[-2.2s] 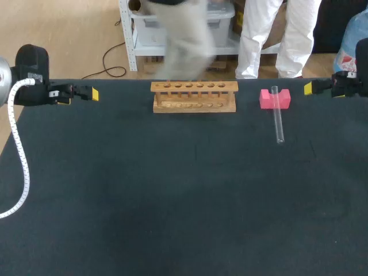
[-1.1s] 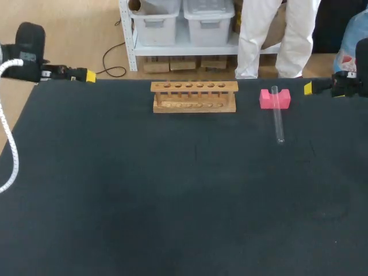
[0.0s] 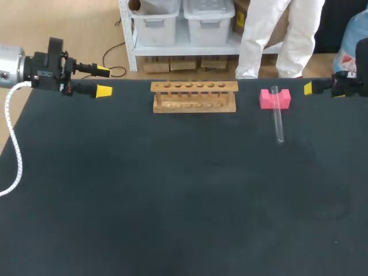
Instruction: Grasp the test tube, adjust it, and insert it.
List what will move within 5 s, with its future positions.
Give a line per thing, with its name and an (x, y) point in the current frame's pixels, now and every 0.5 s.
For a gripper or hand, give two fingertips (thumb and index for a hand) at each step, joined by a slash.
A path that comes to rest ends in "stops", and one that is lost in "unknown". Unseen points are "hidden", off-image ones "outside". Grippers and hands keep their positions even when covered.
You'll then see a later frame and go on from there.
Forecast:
robot's right gripper: (307, 91)/(333, 93) (307, 91)/(333, 93) (307, 91)/(333, 93) (297, 91)/(329, 90) (288, 91)/(323, 88) (279, 98)/(312, 95) (276, 98)/(309, 95) (273, 102)/(306, 97) (268, 108)/(299, 105) (262, 114)/(293, 112) (264, 119)/(293, 117)

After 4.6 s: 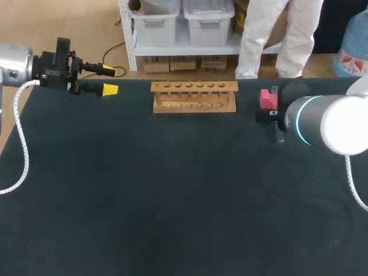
clear glass test tube: (278, 115) (278, 115) (278, 115) (278, 115) (278, 112) (275, 103) (260, 95) (238, 89) (220, 86) (216, 89) (212, 93)
robot's right gripper: (262, 115)/(292, 113) (267, 120)/(292, 118) (274, 121)/(287, 120) (275, 121)/(283, 121) (277, 120)/(284, 120) (274, 111)/(281, 111) (261, 100)/(269, 100) (236, 93)/(244, 92) (218, 91)/(225, 91) (212, 95)/(220, 95) (209, 98)/(216, 98)

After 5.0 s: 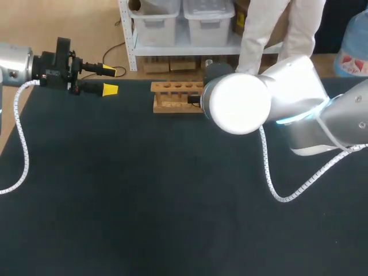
clear glass test tube: (212, 93) (211, 94) (210, 95) (210, 95) (209, 96) (209, 97) (214, 88) (219, 82) (222, 79) stops
robot's right gripper: (209, 98)/(216, 98) (208, 100)/(215, 100) (207, 103)/(214, 102) (208, 104)/(214, 103) (207, 105)/(214, 105) (206, 107)/(213, 107) (210, 98)/(217, 98) (215, 92)/(222, 92) (218, 89)/(226, 89) stops

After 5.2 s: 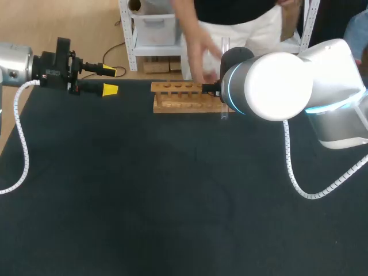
clear glass test tube: (225, 79) (225, 81) (224, 82) (224, 82) (221, 83) (214, 85) (207, 87) (205, 89) (205, 91) (205, 91) (204, 88)
hand on the left: (223, 59)/(214, 80) (228, 76)/(226, 104) (230, 68)/(228, 92) (243, 30)/(237, 42) outside outside outside outside outside outside outside
hand on the right: (280, 2)/(284, 5) (267, 5)/(268, 11) (258, 5)/(258, 12) outside outside outside outside outside outside outside outside
robot's right gripper: (221, 89)/(229, 89) (221, 89)/(229, 89) (221, 89)/(229, 89) (221, 89)/(229, 89) (219, 91)/(226, 91) (207, 96)/(214, 96) (204, 97)/(212, 97) (203, 98)/(210, 99) (203, 102)/(210, 102) stops

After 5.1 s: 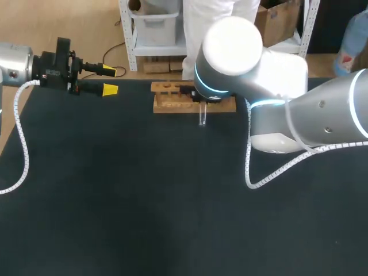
clear glass test tube: (204, 88) (205, 79) (206, 73) (207, 74) (208, 70) (210, 63) (213, 53) (215, 51) (216, 51) (215, 52) (216, 53)
robot's right gripper: (200, 101)/(208, 101) (202, 90)/(210, 91) (202, 84)/(210, 84) (203, 85)/(210, 85) (205, 80)/(212, 81) (204, 74)/(212, 75) (209, 61)/(217, 62) (210, 58)/(217, 59) stops

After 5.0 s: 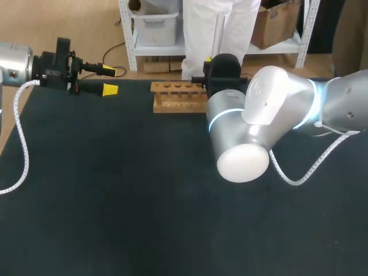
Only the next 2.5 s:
clear glass test tube: (216, 53) (215, 60) (212, 66) (211, 70) stops
robot's right gripper: (211, 59)/(218, 59) (210, 65)/(217, 66) (208, 72)/(215, 73) (207, 79)/(214, 79) (204, 79)/(214, 79) (196, 76)/(222, 77)

